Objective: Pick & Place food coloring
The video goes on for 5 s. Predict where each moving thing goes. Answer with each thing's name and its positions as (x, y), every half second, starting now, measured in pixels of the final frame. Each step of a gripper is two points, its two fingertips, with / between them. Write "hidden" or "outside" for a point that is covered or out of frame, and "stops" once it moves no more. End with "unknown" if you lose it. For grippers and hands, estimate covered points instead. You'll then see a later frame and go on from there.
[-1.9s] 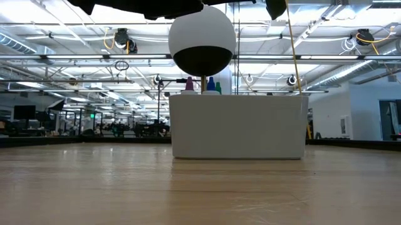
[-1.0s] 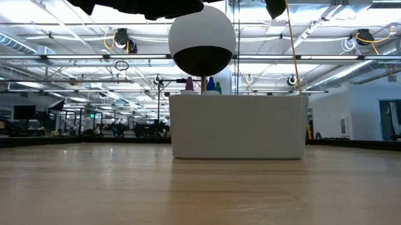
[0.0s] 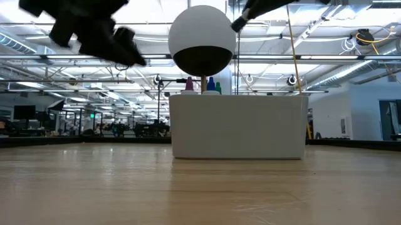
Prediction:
black-capped food coloring bottle: (244, 16) (253, 36) (261, 56) (266, 90) (276, 86) (274, 101) hidden hidden hidden hidden hidden
robot's left gripper: (151, 60)/(138, 61) (139, 103)/(139, 104) (142, 106)/(142, 108) (143, 106)/(142, 107) (143, 106)/(143, 106) (144, 105)/(143, 105) (144, 104)/(143, 105) (144, 105)/(143, 106) (144, 104)/(144, 105) (152, 79)/(152, 79) outside
robot's right gripper: (243, 19)/(242, 16) (262, 38)/(259, 38) (263, 53)/(260, 54) (267, 92)/(264, 93) (280, 88)/(277, 90) (279, 104)/(275, 104) (282, 114)/(278, 114) (289, 123)/(285, 123) (293, 124)/(284, 124) (288, 69)/(280, 70) (293, 7)/(293, 8)

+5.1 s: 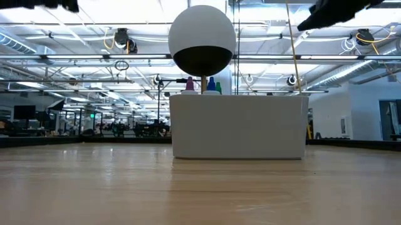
robot's left gripper: outside (109, 15)/(109, 15) (100, 13)/(100, 13) (101, 32)/(101, 32) (103, 57)/(103, 57) (98, 55)/(98, 55) (98, 57)/(98, 57) (99, 63)/(99, 63) (100, 62)/(100, 62) (102, 64)/(101, 64) (103, 64)/(101, 63)
robot's right gripper: (299, 24)/(299, 24) (304, 27)/(304, 27) (313, 27)/(313, 27) (315, 43)/(315, 43) (311, 57)/(311, 57) (318, 50)/(318, 50) (333, 37)/(333, 37) (321, 56)/(321, 56) (313, 57)/(313, 57) stops

